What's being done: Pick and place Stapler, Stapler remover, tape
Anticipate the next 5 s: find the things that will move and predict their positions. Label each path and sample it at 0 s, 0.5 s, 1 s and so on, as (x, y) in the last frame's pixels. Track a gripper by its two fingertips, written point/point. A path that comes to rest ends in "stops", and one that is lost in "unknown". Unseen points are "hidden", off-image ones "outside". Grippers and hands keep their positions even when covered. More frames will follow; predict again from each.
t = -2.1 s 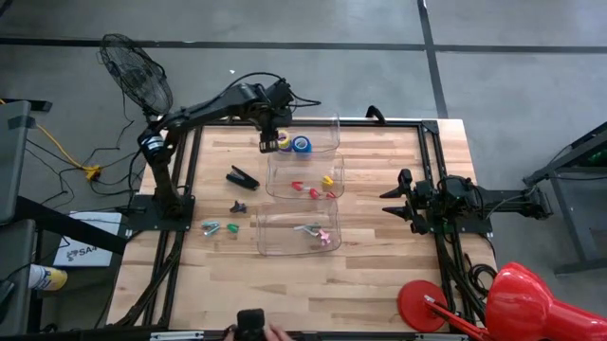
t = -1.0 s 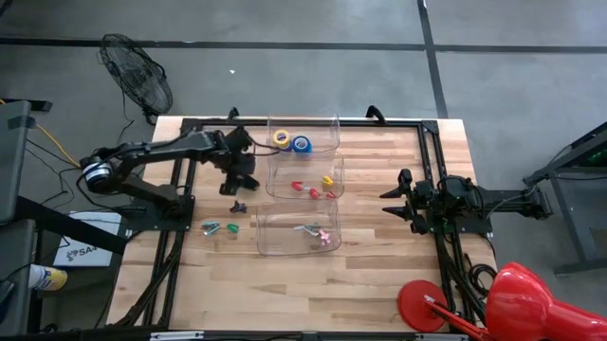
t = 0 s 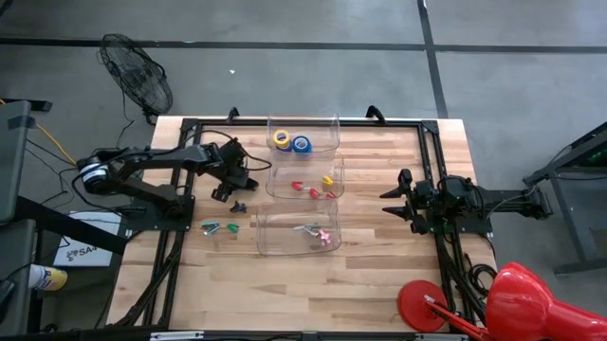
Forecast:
black stapler: (243, 178) (242, 178) (241, 178) (239, 178) (242, 163) (261, 157) (284, 165) (297, 174) (296, 172) stops
robot's left gripper: (242, 176)/(236, 189) (239, 179)/(238, 192) (238, 181)/(240, 193) (238, 183)/(240, 191) (237, 168)/(241, 176) (255, 151)/(260, 160) (282, 167)/(284, 176) (291, 175)/(294, 184) (291, 163)/(294, 172) stops

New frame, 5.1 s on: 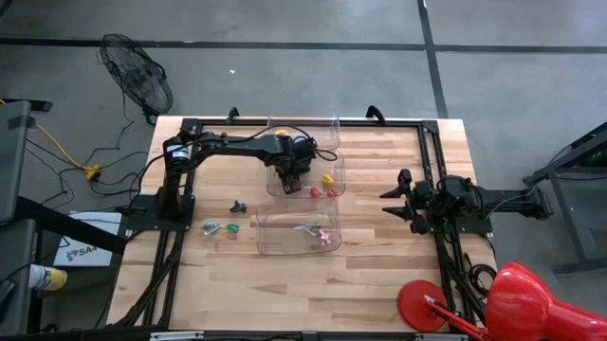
robot's left gripper: (289, 167)/(292, 177) (288, 167)/(292, 181) (293, 155)/(297, 171) (278, 152)/(284, 169) (248, 167)/(255, 182) (236, 184)/(243, 197) (232, 193)/(238, 207) (232, 200)/(236, 215) (235, 199)/(239, 213) (235, 199)/(238, 209) (237, 206)/(237, 208)

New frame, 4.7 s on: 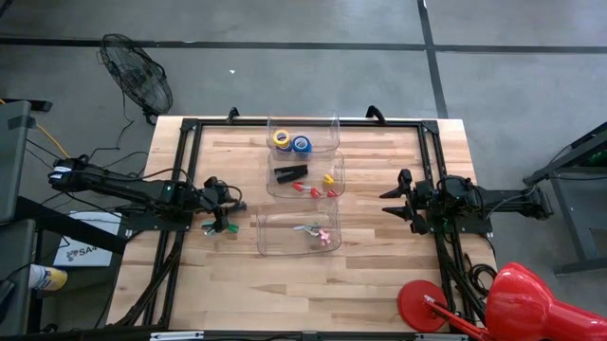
dark gray toy shark: (238, 207) (239, 207) (245, 202) (258, 207) (272, 213) (285, 219) (286, 224) stops
robot's left gripper: (236, 201)/(238, 207) (237, 207)/(237, 208) (242, 201)/(242, 203) (248, 192)/(249, 193) (267, 197)/(267, 199) (285, 218)/(285, 220) (283, 224)/(283, 226) (285, 221)/(285, 228) (265, 218)/(263, 226) (248, 218)/(248, 225) (238, 215)/(243, 225)

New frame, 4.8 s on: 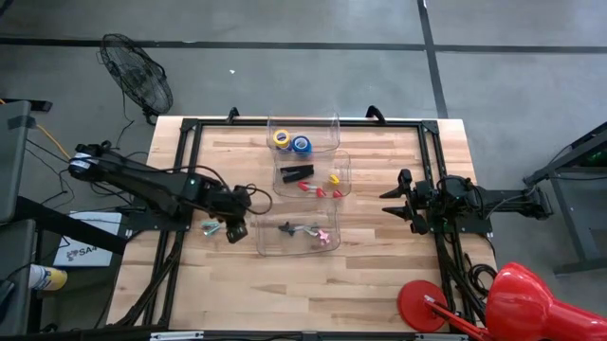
robot's left gripper: (242, 216)/(245, 223) (232, 213)/(243, 222) (230, 218)/(240, 229) (234, 217)/(234, 233) (234, 219)/(231, 234) (235, 219)/(233, 233) (237, 224)/(236, 229) (240, 229)/(239, 231) (250, 204)/(250, 207) (274, 192)/(275, 195) (288, 183)/(288, 186)

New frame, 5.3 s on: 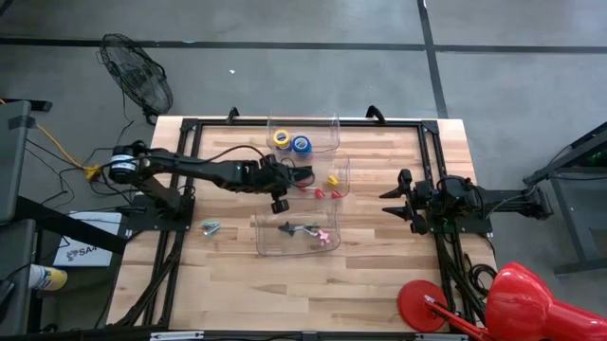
teal staple remover: (211, 227) (211, 227) (211, 227) (211, 227) (211, 227) (211, 227) (211, 227) hidden hidden hidden (287, 224)
robot's left gripper: (289, 183)/(289, 186) (289, 176)/(292, 183) (286, 168)/(290, 180) (224, 182)/(231, 192) (213, 210)/(220, 219) (211, 214)/(220, 229) (209, 217)/(215, 233) (207, 222)/(210, 232) (210, 226)/(211, 229) (235, 211)/(236, 214) (276, 219)/(276, 222)

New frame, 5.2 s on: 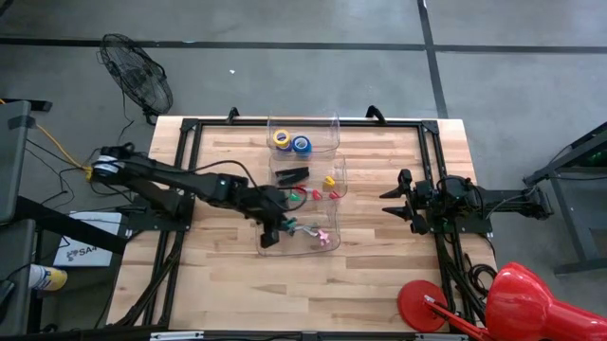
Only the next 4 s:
teal staple remover: (287, 224) (293, 225) (295, 230) (298, 237) stops
robot's left gripper: (287, 223)/(287, 226) (294, 225)/(295, 228) (295, 217)/(297, 231) (300, 203)/(303, 222) (268, 178)/(275, 195) (239, 189)/(242, 204) (235, 189)/(236, 203) stops

